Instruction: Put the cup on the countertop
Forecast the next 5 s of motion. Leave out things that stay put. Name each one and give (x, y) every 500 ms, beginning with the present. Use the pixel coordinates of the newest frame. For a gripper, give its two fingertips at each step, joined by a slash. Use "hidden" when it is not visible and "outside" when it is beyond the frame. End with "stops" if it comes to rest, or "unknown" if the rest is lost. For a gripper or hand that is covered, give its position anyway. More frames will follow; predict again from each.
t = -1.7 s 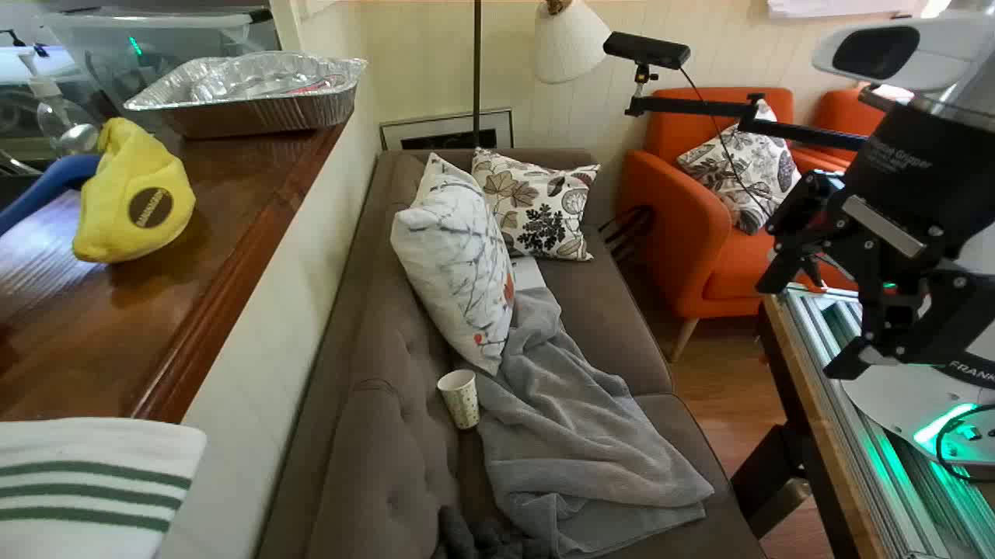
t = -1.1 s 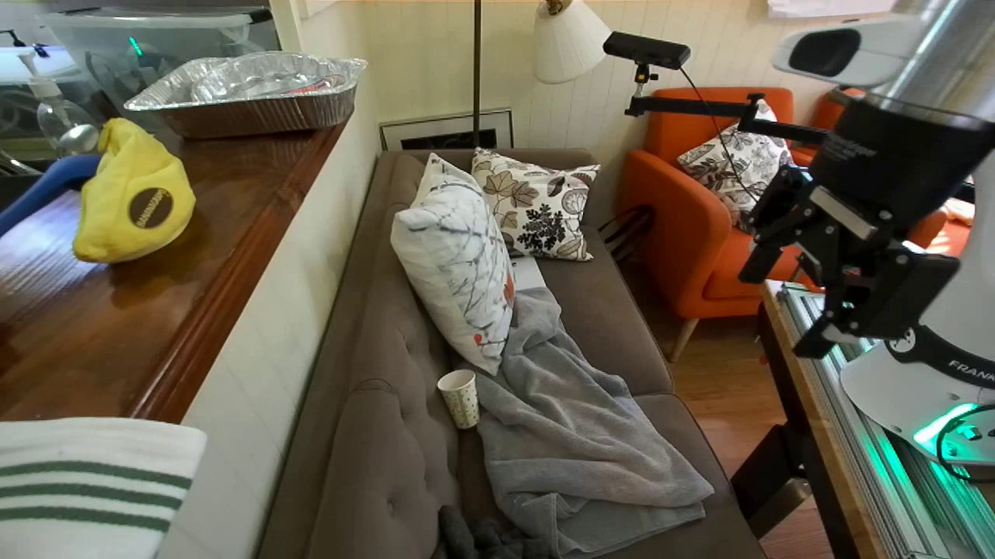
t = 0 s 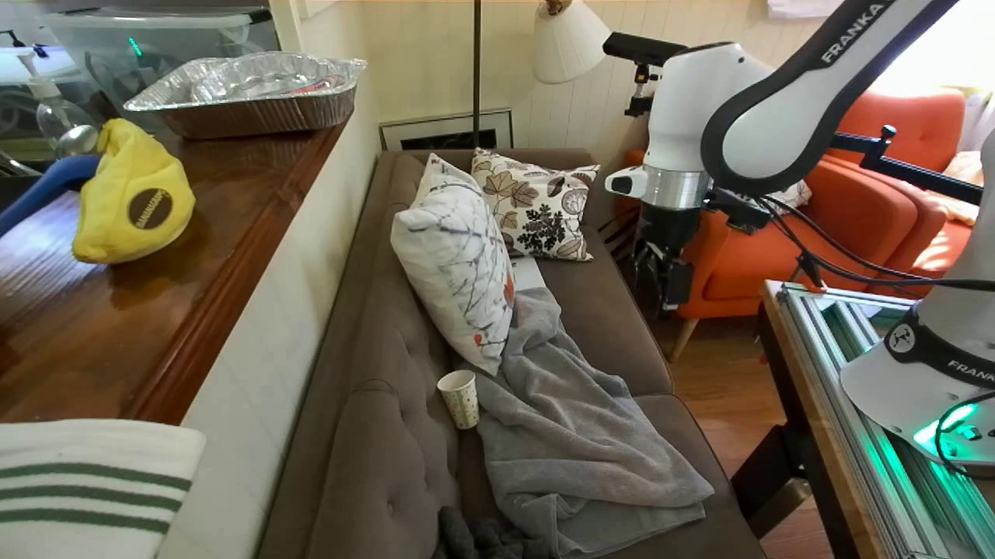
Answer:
gripper: (641, 288)/(661, 318) (638, 288)/(655, 318) (584, 247)/(593, 273) (513, 270)/(524, 294) (501, 303)/(512, 327) (494, 321)/(503, 341) (472, 350)/(481, 368) (470, 357)/(479, 375) (471, 377)/(481, 397) stops

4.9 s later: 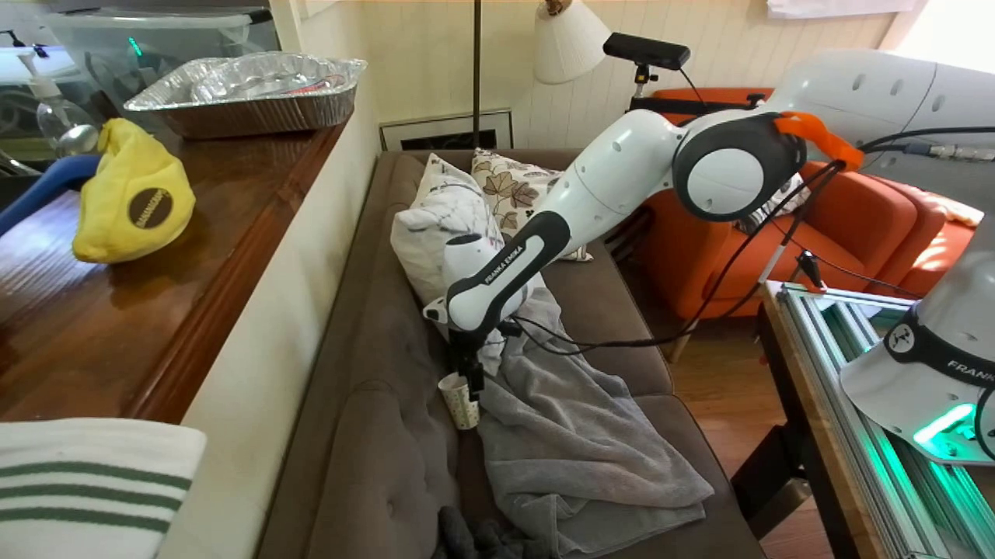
patterned paper cup: (460, 401) (460, 401) (460, 402) (456, 388) (428, 329) (403, 304) (404, 283) (406, 274) (360, 130) (306, 53) (250, 27)
gripper: (466, 374)/(477, 397) (463, 388)/(470, 403) (463, 398)/(464, 400) (458, 384)/(458, 385) (434, 312)/(435, 313) (404, 303)/(405, 304) (415, 271)/(416, 273) (416, 270)/(417, 272) (379, 135)/(381, 137) (318, 16)/(319, 18) (271, 22)/(272, 25)

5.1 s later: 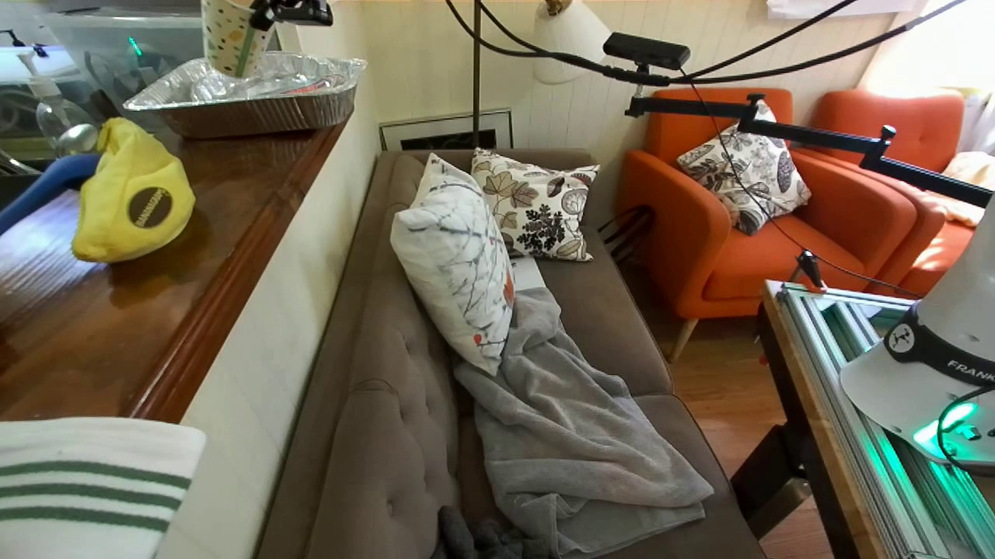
patterned paper cup: (235, 20) (188, 54) (181, 70) (172, 63) (225, 88) (281, 117) (293, 122) (304, 121) (296, 116) (281, 114) (265, 111)
gripper: (255, 21)/(256, 24) (214, 51)/(216, 53) (211, 67)/(213, 69) (207, 57)/(209, 60) (255, 75)/(258, 76) (310, 94)/(312, 95) (319, 97)/(321, 98) (337, 99)/(340, 100) (324, 91)/(327, 92) (307, 96)/(310, 97) (292, 98)/(295, 99)

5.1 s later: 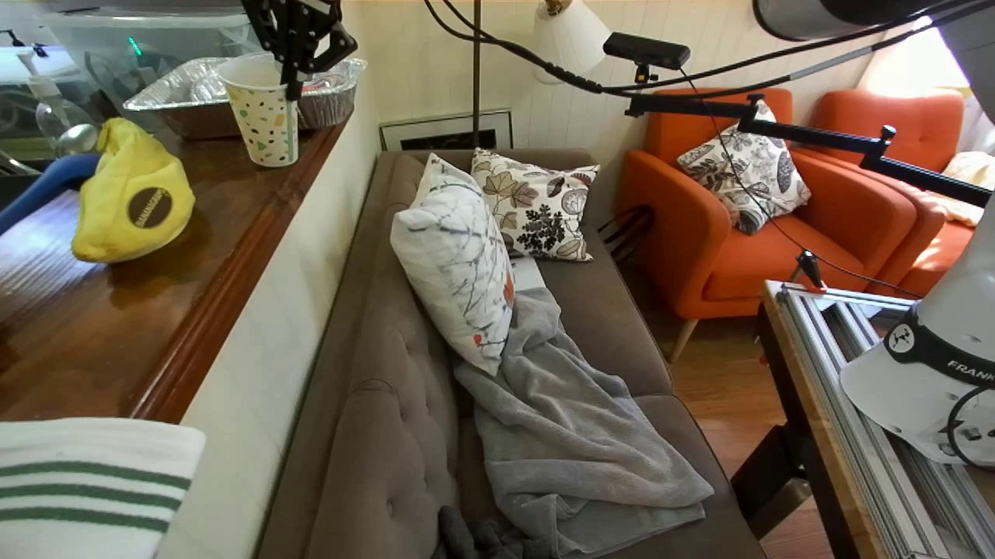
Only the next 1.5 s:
gripper: (291, 97)/(294, 99) (275, 93)/(308, 108) (225, 40)/(296, 80) outside

